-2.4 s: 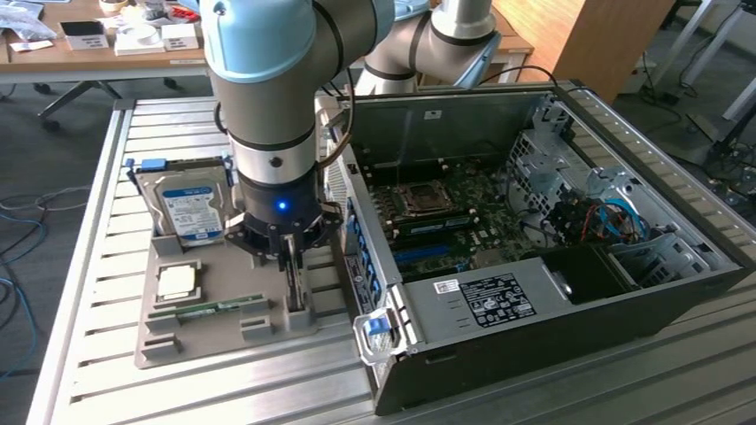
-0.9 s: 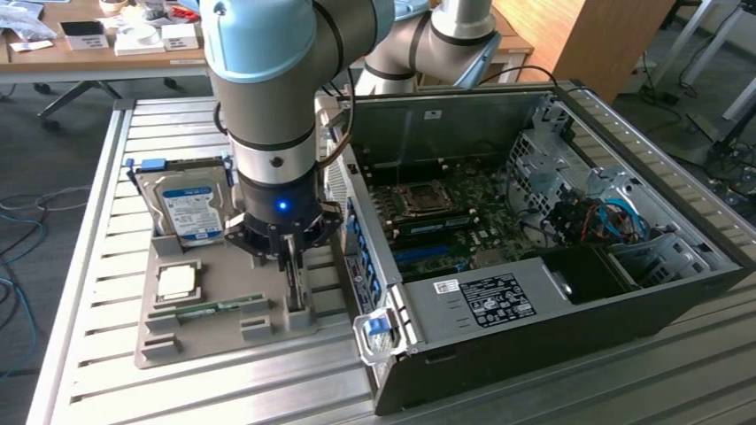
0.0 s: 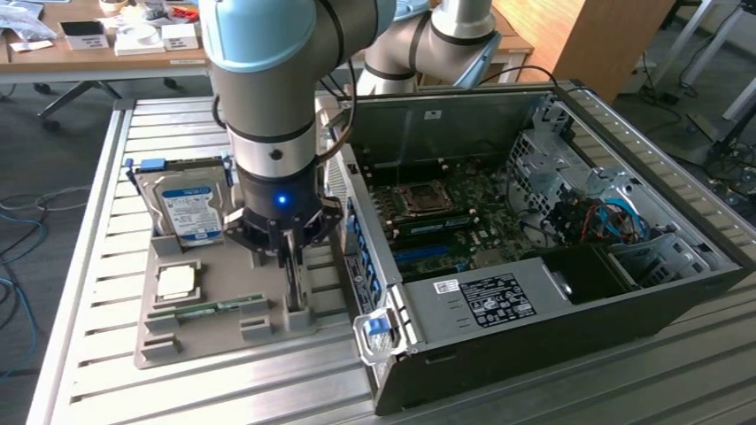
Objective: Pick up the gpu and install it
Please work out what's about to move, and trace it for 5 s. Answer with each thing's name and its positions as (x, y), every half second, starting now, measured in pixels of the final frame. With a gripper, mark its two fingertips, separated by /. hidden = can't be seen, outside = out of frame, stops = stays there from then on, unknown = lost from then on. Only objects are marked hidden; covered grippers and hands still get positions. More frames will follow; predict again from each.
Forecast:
graphics card: (292, 262) (291, 261) (291, 259) (291, 257) (290, 255) (290, 250) (289, 245) (289, 239) (288, 234) stops
gripper: (297, 260)/(284, 262) (297, 259)/(283, 262) (297, 259)/(283, 261) (297, 257)/(283, 259) (297, 254)/(283, 256) (296, 249)/(282, 251) (296, 243)/(281, 245) (295, 236)/(281, 238) (294, 229)/(280, 231) stops

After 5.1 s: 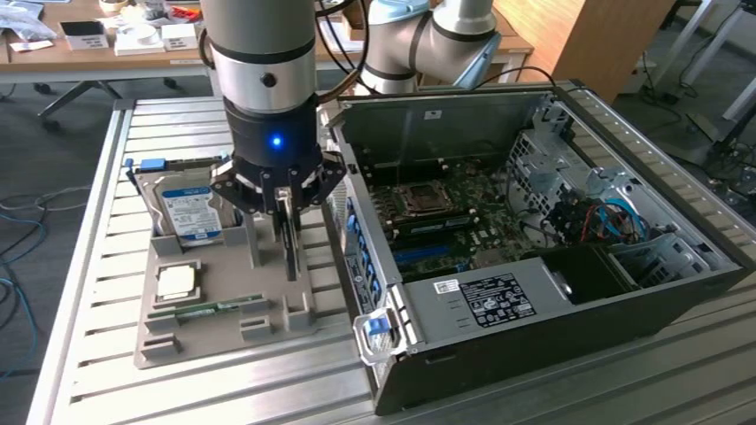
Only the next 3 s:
graphics card: (287, 229) (287, 225) (286, 219) (285, 208) (284, 196) (283, 185) (282, 175)
gripper: (294, 227)/(279, 229) (294, 222)/(279, 224) (293, 215)/(278, 217) (293, 205)/(277, 207) (292, 194)/(275, 195) (291, 183)/(274, 185) (290, 174)/(273, 176)

